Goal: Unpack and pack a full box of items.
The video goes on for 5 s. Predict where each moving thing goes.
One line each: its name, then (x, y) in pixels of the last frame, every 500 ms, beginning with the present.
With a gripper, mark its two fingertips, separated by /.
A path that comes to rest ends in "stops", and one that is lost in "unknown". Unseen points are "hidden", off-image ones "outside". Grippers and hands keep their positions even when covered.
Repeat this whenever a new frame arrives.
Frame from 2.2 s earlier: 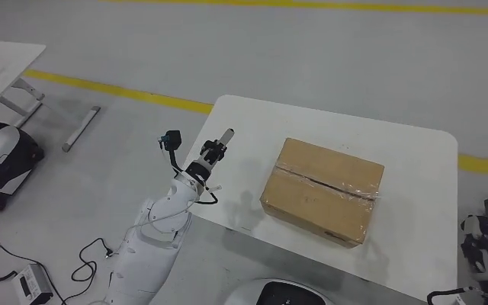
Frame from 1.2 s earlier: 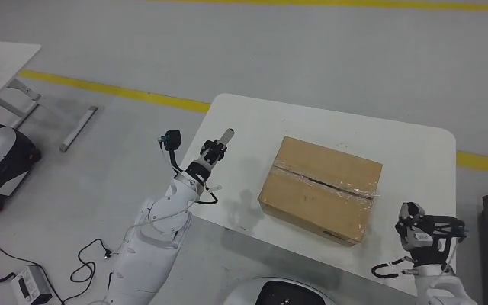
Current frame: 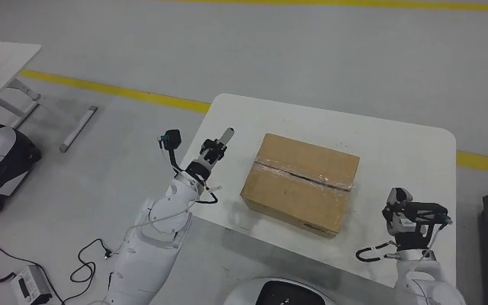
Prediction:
clear packing tape: (305, 176) (305, 176) (305, 176) (305, 176) (305, 176) (305, 176) (305, 176) (305, 176) (303, 175) (285, 170) (265, 162)
robot's left gripper: (214, 144)/(233, 130) (253, 149)/(287, 163) (256, 152)/(290, 168) (302, 164)/(338, 207) (311, 170)/(347, 212) (321, 171)/(356, 214) (324, 164)/(354, 206) (329, 169)/(346, 192) (340, 177)/(340, 178) (319, 160)/(320, 160) (274, 138)/(275, 138)
robot's right gripper: (391, 188)/(391, 188) (455, 214)/(455, 214) (463, 221)/(464, 221) (471, 225)/(472, 225) (470, 229)/(471, 229) (467, 228)/(467, 229) (469, 227)/(470, 227) (466, 225)/(467, 225) (464, 223)/(464, 224) (445, 217)/(446, 217) (418, 202)/(419, 202)

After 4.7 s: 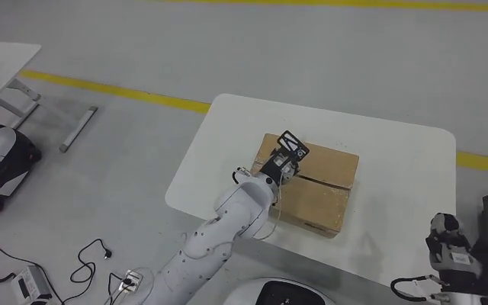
clear packing tape: (276, 167) (257, 159) (240, 152) (227, 147) (231, 150) stops
robot's left gripper: (298, 147)/(298, 147) (257, 131)/(257, 131) (220, 115)/(221, 115) (183, 107)/(184, 107) (177, 108)/(190, 111) (147, 113)/(196, 118) (148, 120)/(197, 121) (226, 123)/(269, 146) (295, 143)/(321, 183) (292, 139)/(311, 179) (303, 142)/(312, 172)
robot's right gripper: (435, 212)/(436, 212) (406, 198)/(407, 198) (387, 194)/(388, 194) (356, 193)/(357, 193) (347, 195)/(348, 195) (349, 193)/(349, 193) (326, 194)/(327, 194) (367, 189)/(367, 189) (415, 203)/(416, 203) (418, 204)/(419, 204) (419, 205)/(419, 205)

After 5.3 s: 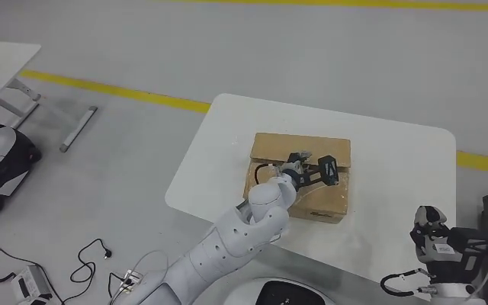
cardboard box: (298, 178) (298, 178) (299, 179) (303, 185) (307, 196) (309, 201) (310, 196) (311, 193) stops
clear packing tape: (233, 151) (233, 151) (235, 151) (241, 154) (242, 160) stops
robot's left gripper: (304, 149)/(307, 165) (301, 134)/(305, 173) (304, 142)/(306, 161) (311, 157)/(311, 158) (321, 170)/(321, 171) (319, 121)/(329, 161) (320, 107)/(330, 147) (321, 113)/(328, 152) (302, 108)/(326, 148) (276, 139)/(308, 182) (267, 141)/(301, 183)
robot's right gripper: (418, 205)/(418, 205) (418, 205)/(419, 205) (417, 206)/(418, 206) (423, 206)/(424, 206) (434, 205)/(434, 205) (433, 204)/(433, 204) (432, 206)/(432, 206) (432, 206)/(433, 206) (432, 205)/(433, 205) (376, 221)/(376, 221) (373, 218)/(373, 218)

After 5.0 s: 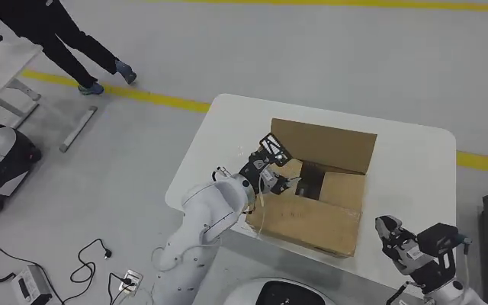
cardboard box: (311, 191) (311, 191) (311, 191) (311, 192) (310, 192) (309, 192) (308, 196) (307, 197) (307, 193) (312, 184) (317, 176)
white spray bottle: (298, 207) (298, 207) (298, 207) (298, 207) (297, 208) (297, 208) (291, 211) (289, 211) (293, 208) (304, 202) (315, 197)
robot's left gripper: (267, 141)/(301, 183) (263, 144)/(297, 184) (235, 139)/(272, 172) (235, 139)/(272, 172) (235, 139)/(272, 172) (235, 139)/(272, 172) (235, 139)/(272, 172) (235, 139)/(272, 172) (235, 139)/(272, 172) (233, 136)/(271, 167) (238, 145)/(271, 180)
robot's right gripper: (373, 218)/(373, 218) (358, 224)/(358, 224) (375, 206)/(375, 206) (345, 219)/(368, 200) (340, 225)/(362, 206) (338, 226)/(350, 213) (327, 242)/(335, 228) (314, 244)/(319, 233) (322, 222)/(322, 222) (346, 203)/(346, 203) (343, 216)/(343, 215)

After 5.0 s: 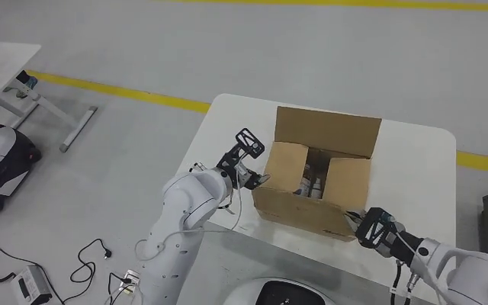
cardboard box: (317, 176) (318, 177) (318, 181) (317, 185) (316, 190) stops
robot's left gripper: (238, 145)/(271, 180) (245, 153)/(271, 194) (252, 167)/(272, 214) (249, 171)/(265, 219) (247, 163)/(267, 209) (255, 159)/(277, 204) (255, 159)/(277, 204) (268, 162)/(289, 210) (287, 170)/(315, 213) (287, 169)/(316, 211) (281, 161)/(308, 200)
robot's right gripper: (343, 216)/(343, 215) (335, 232)/(349, 209) (365, 216)/(365, 215) (323, 227)/(331, 215) (317, 230)/(317, 230) (317, 227)/(317, 227) (316, 233)/(316, 233) (351, 202)/(351, 202) (406, 199)/(406, 199) (399, 199)/(400, 199) (390, 199)/(390, 199)

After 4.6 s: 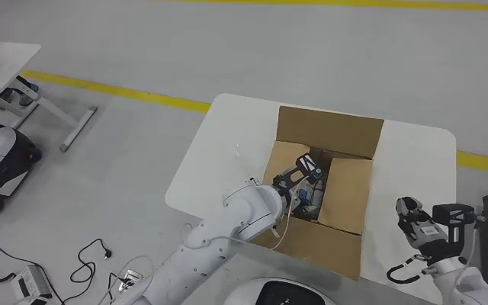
cardboard box: (316, 190) (316, 190) (316, 190) (323, 192) (331, 195) (338, 198) (338, 198) (338, 198) (338, 198) (330, 195) (322, 192)
clear bottle with blue label: (305, 192) (305, 192) (305, 192) (311, 194) (319, 195) (325, 197) (324, 197) (324, 197) (324, 197) (318, 195) (297, 191)
white spray bottle: (316, 197) (316, 197) (316, 197) (323, 200) (331, 203) (337, 205) (336, 206) (336, 206) (336, 206) (330, 203) (311, 197)
robot's left gripper: (287, 171)/(316, 212) (279, 158)/(304, 195) (283, 165)/(303, 194) (290, 172)/(290, 172) (298, 165)/(298, 165) (274, 158)/(286, 165) (234, 143)/(273, 165) (234, 149)/(270, 171) (247, 145)/(288, 168) (260, 150)/(302, 178) (275, 156)/(314, 191)
robot's right gripper: (396, 199)/(396, 199) (389, 199)/(390, 199) (391, 200)/(391, 200) (391, 200)/(391, 200) (391, 200)/(391, 200) (376, 199)/(377, 199) (370, 200)/(371, 200) (371, 200)/(372, 200) (422, 198)/(422, 198) (383, 194)/(383, 194) (369, 191)/(370, 191)

